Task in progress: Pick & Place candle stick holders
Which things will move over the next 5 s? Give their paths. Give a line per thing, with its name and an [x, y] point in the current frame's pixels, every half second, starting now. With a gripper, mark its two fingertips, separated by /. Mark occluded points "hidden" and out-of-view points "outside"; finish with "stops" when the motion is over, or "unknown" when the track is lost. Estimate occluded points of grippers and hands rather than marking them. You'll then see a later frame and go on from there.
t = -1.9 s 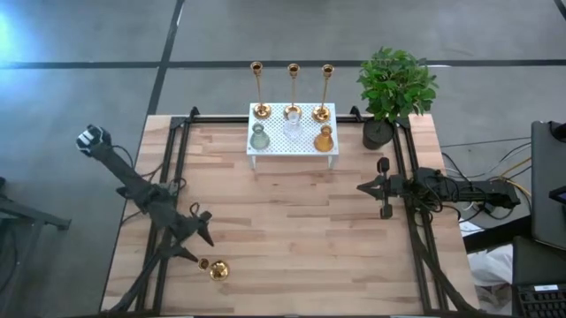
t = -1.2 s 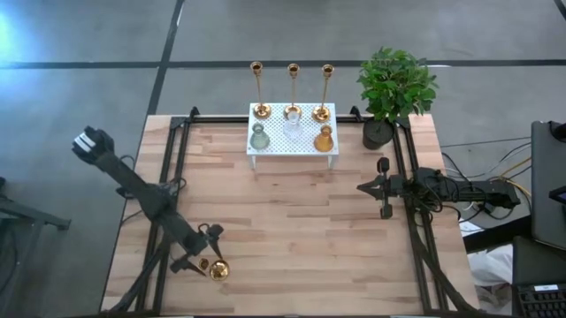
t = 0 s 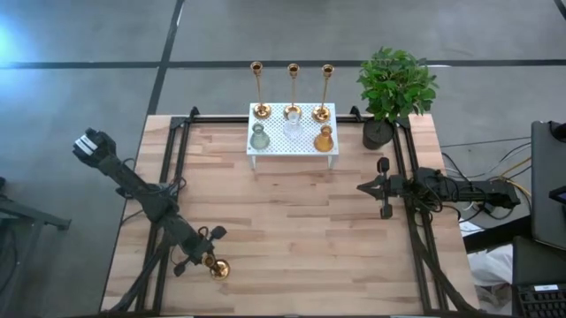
gold candlestick holder: [216, 267] [224, 257] [248, 232] [278, 223] [300, 189] [296, 156] [286, 137] [291, 133] stops
robot's left gripper: [219, 271]/[218, 272] [228, 261]/[227, 262] [253, 232]/[252, 233] [285, 222]/[285, 223] [306, 184]/[306, 185] [299, 149]/[299, 149] [290, 130]/[291, 130] [296, 127]/[297, 128] stops

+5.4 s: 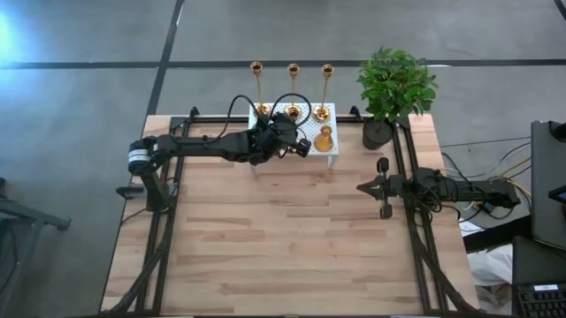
robot's left gripper: [296, 125]/[296, 125] [295, 126]/[297, 128] [293, 126]/[297, 128] [291, 125]/[299, 129] [287, 124]/[296, 130] [288, 127]/[297, 133] [281, 132]/[289, 139] [271, 139]/[278, 147] [260, 173]/[260, 173] [238, 176]/[238, 177] [216, 184]/[216, 185]

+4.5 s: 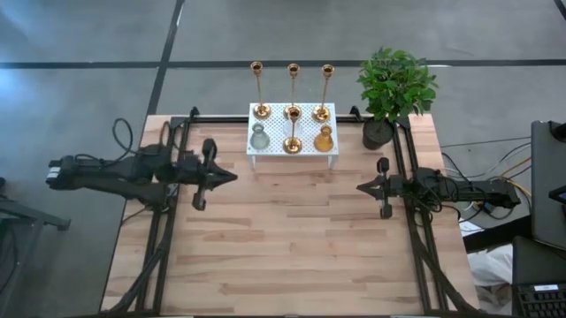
robot's left gripper: [238, 176]/[238, 177] [216, 184]/[216, 185] [223, 193]/[223, 194] stops

